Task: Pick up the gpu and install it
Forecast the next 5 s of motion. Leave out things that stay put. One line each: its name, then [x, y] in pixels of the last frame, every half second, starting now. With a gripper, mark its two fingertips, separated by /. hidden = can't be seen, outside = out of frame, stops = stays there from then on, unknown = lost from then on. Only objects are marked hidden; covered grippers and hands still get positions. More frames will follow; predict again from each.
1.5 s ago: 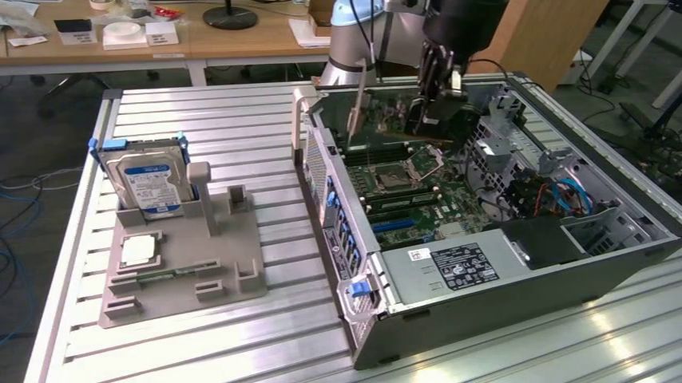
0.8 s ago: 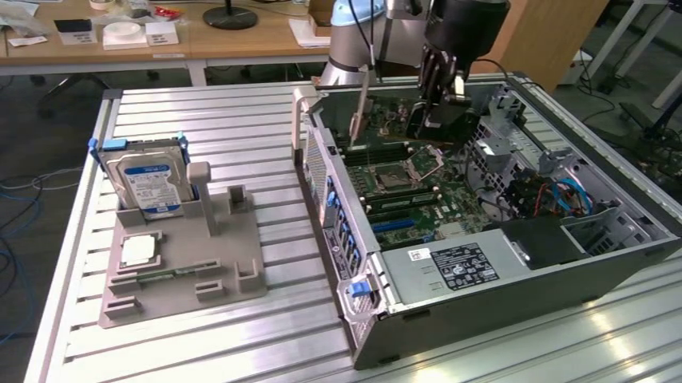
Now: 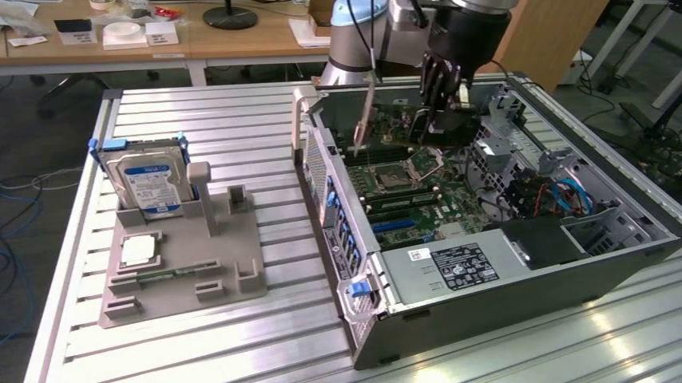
graphics card with metal bracket: [416, 124] [416, 129] [416, 133] [416, 138] [415, 141] [414, 146] [412, 150] [410, 154] [410, 158] [409, 162] [408, 167]
gripper: [422, 136]/[425, 145] [421, 138]/[425, 147] [420, 143]/[424, 151] [419, 146]/[424, 155] [418, 151]/[422, 160] [416, 155]/[421, 164] [416, 158]/[420, 167] [415, 163]/[419, 172] [414, 168]/[418, 177] [413, 170]/[418, 179] [413, 175]/[417, 184]

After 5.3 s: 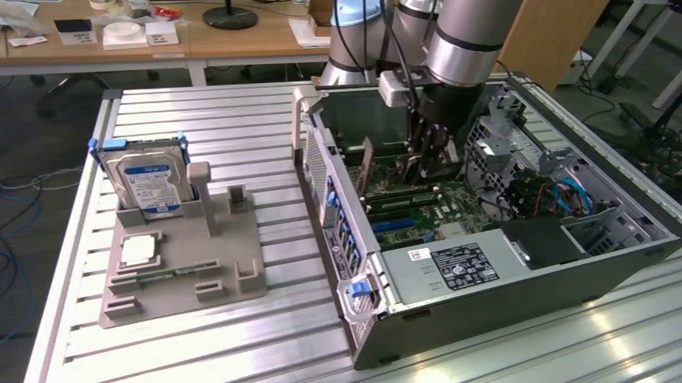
graphics card with metal bracket: [408, 169] [407, 173] [406, 177] [404, 181] [403, 186] [400, 191] [397, 196] [394, 200] stops
gripper: [414, 176]/[418, 185] [414, 182]/[418, 191] [410, 185]/[414, 194] [410, 192]/[414, 201] [408, 195]/[412, 204] [405, 200]/[409, 209] [404, 205]/[408, 214] [401, 209]/[404, 219] stops

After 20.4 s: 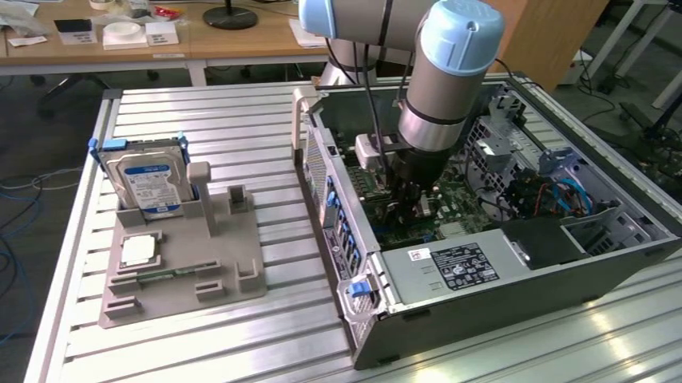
gripper: [394, 219]/[397, 228] [394, 219]/[397, 228] [394, 219]/[397, 228] [393, 221]/[396, 230] [393, 221]/[396, 230] [393, 221]/[396, 230] [392, 218]/[397, 231] [395, 211]/[400, 223] [398, 202]/[404, 214] [401, 193]/[407, 205] [402, 194]/[406, 202]

